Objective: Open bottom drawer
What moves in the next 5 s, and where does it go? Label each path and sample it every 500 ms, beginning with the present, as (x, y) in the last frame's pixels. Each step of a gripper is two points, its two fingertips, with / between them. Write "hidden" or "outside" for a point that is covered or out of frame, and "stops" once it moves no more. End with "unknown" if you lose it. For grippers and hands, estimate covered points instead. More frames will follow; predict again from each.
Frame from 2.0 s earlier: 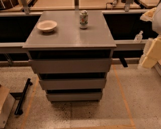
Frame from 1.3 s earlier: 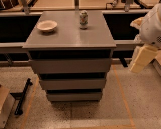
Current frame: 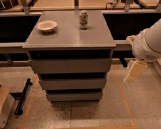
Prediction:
robot gripper with yellow fingers: (127, 39)/(125, 82) (118, 50)/(118, 88) (111, 57)/(110, 92) (106, 62)/(106, 95) (102, 68)/(102, 100) (96, 75)/(96, 104) (91, 81)/(91, 108) (89, 84)/(89, 109) (90, 86)/(89, 111) (93, 87)/(90, 109) (93, 88)/(91, 109)

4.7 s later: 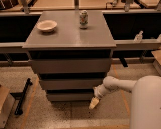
gray bottom drawer: (74, 96) (74, 96) (74, 96) (74, 96) (74, 96) (74, 96) (74, 96) (74, 96) (74, 97) (74, 99) (74, 102)
robot gripper with yellow fingers: (93, 88)/(91, 108) (93, 89)/(91, 109) (93, 90)/(91, 109) (93, 91)/(90, 108) (93, 90)/(90, 107) (93, 90)/(89, 106) (93, 90)/(89, 105) (93, 91)/(87, 105) (93, 92)/(88, 102) (89, 98)/(89, 101) (88, 99)/(87, 103)

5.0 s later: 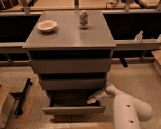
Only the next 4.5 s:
gray bottom drawer: (74, 102) (74, 103) (74, 104) (74, 104) (74, 105) (74, 106) stops
robot gripper with yellow fingers: (88, 99)/(87, 103) (92, 98)/(87, 109) (93, 100)/(88, 112) (93, 104)/(88, 114) (94, 108)/(89, 117) (90, 112)/(89, 115) (88, 110)/(89, 112) (87, 108)/(88, 110) (89, 105)/(87, 112) (91, 102)/(86, 115)

